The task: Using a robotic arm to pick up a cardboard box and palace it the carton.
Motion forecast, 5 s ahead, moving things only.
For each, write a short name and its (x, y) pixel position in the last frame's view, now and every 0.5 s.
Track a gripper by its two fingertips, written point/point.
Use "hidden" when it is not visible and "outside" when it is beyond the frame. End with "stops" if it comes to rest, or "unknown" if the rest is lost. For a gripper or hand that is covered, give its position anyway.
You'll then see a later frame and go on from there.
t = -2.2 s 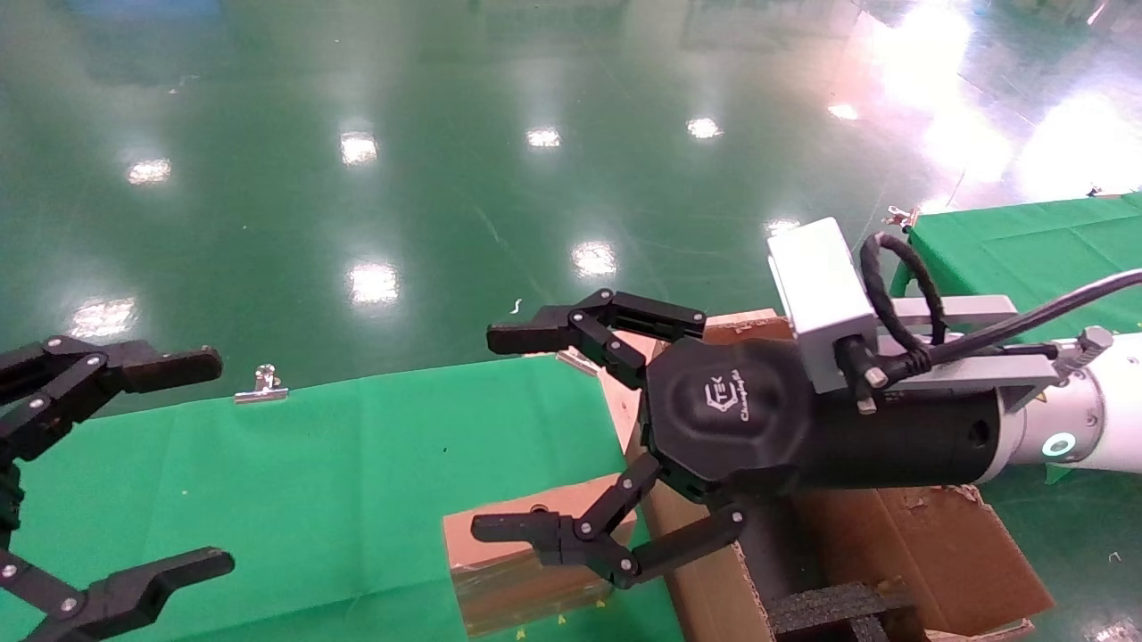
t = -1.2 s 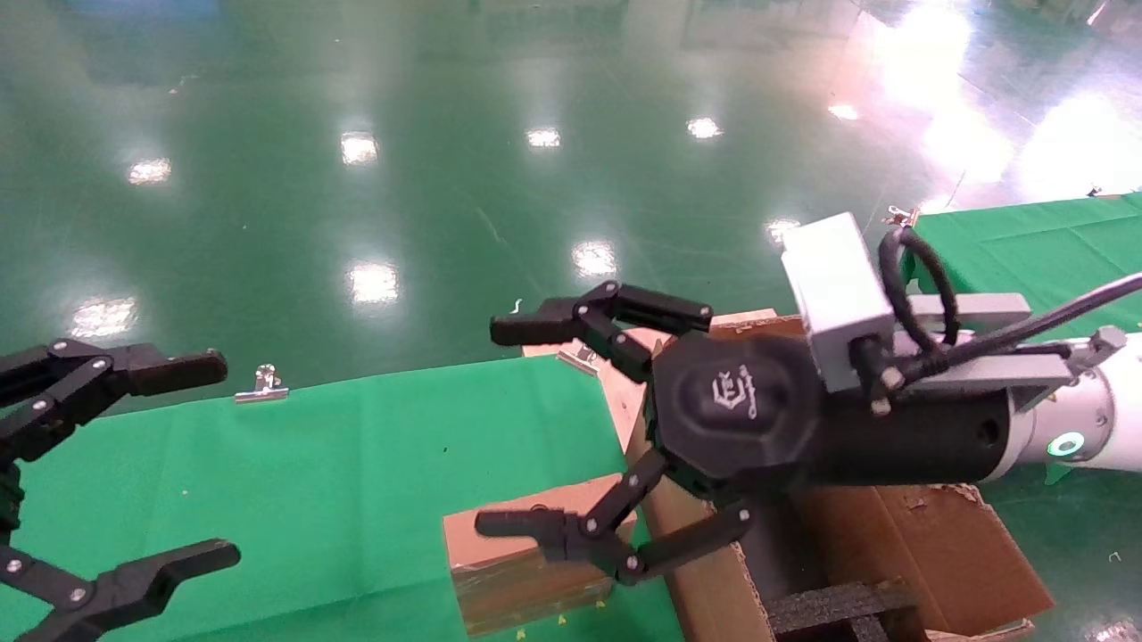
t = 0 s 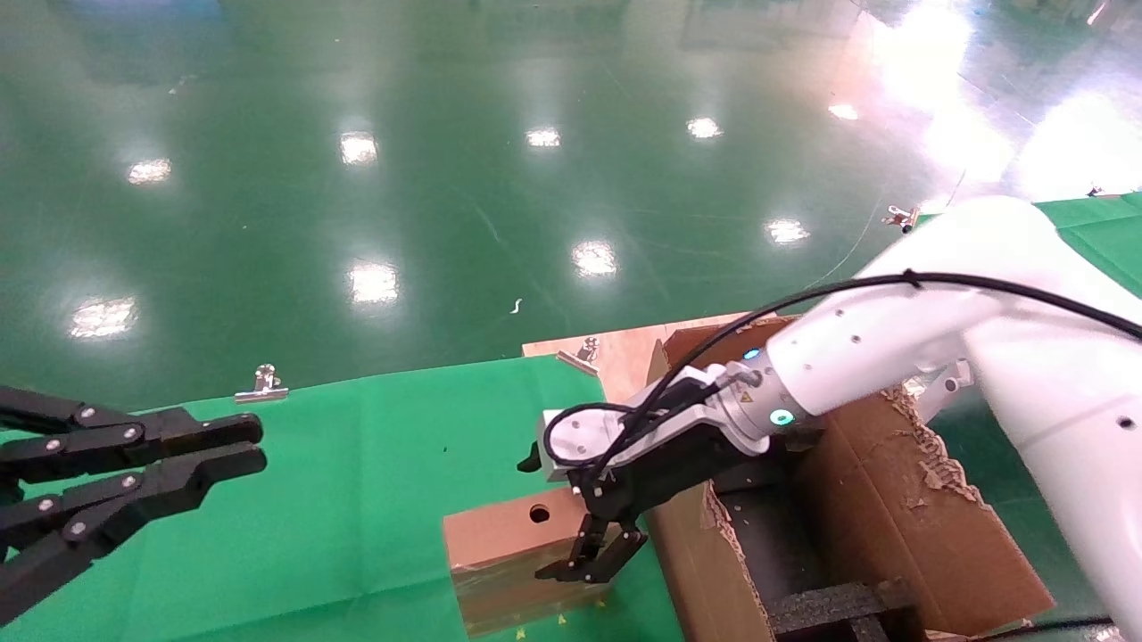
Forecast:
small cardboard box: (537, 551) (537, 551) (537, 551) (537, 551) (524, 495) (514, 351) (608, 280) (781, 307) (866, 347) (883, 376) (911, 411)
robot's left gripper: (123, 502)/(121, 466) (124, 489)/(123, 477) (122, 504)/(120, 463) (107, 547)/(103, 432) (80, 588)/(78, 411) (71, 599)/(70, 406) stops
robot's right gripper: (542, 568)/(527, 483) (557, 570)/(533, 490) (553, 567)/(532, 496) (544, 557)/(531, 512) (526, 503)/(521, 481) (520, 326)/(517, 304) (611, 264)/(609, 242) (812, 280)/(813, 261) (896, 351)/(899, 332) (898, 357)/(901, 339) (924, 385)/(935, 372)

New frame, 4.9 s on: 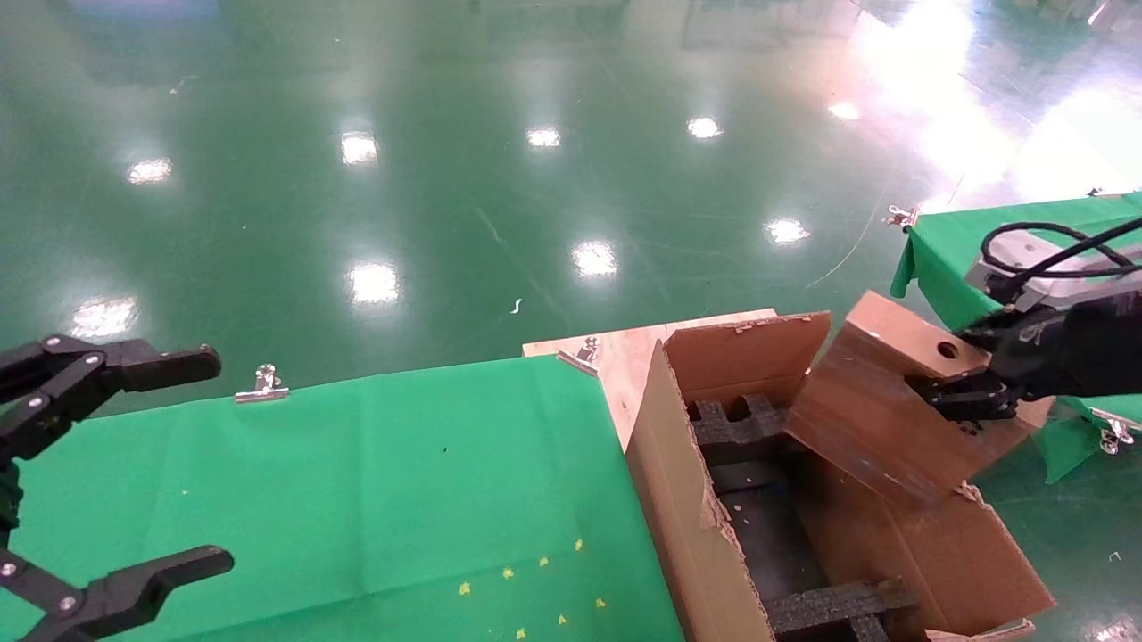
small cardboard box: (910, 401) (914, 448) (910, 470) (915, 480) (905, 450) (894, 432) (885, 458) (873, 481) (861, 501) (855, 515) (853, 523)
robot's right gripper: (920, 380)/(928, 366) (919, 416)/(933, 409) (917, 433)/(932, 429) (919, 440)/(935, 437) (917, 392)/(930, 389) (902, 403)/(914, 399) (890, 430)/(902, 426) (870, 461)/(882, 457) (855, 486)/(865, 483) (844, 506)/(853, 503) (841, 518)/(850, 515)

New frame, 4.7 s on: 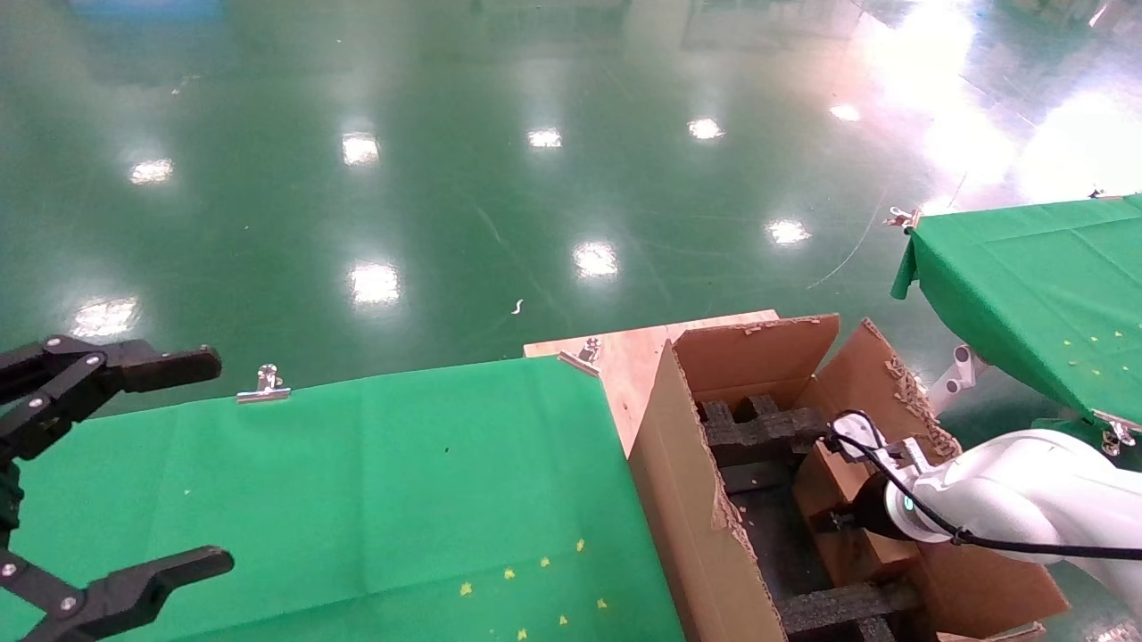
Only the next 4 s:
small cardboard box: (855, 521) (851, 524) (837, 514) (830, 522) (823, 530) stops
robot's right gripper: (843, 514)/(852, 511) (840, 517)/(850, 513) (837, 496)/(860, 488) (793, 403)/(837, 386) (730, 251)/(789, 226) (715, 216)/(777, 190) (685, 270)/(742, 243) (616, 352)/(663, 313) (541, 419)/(578, 358)

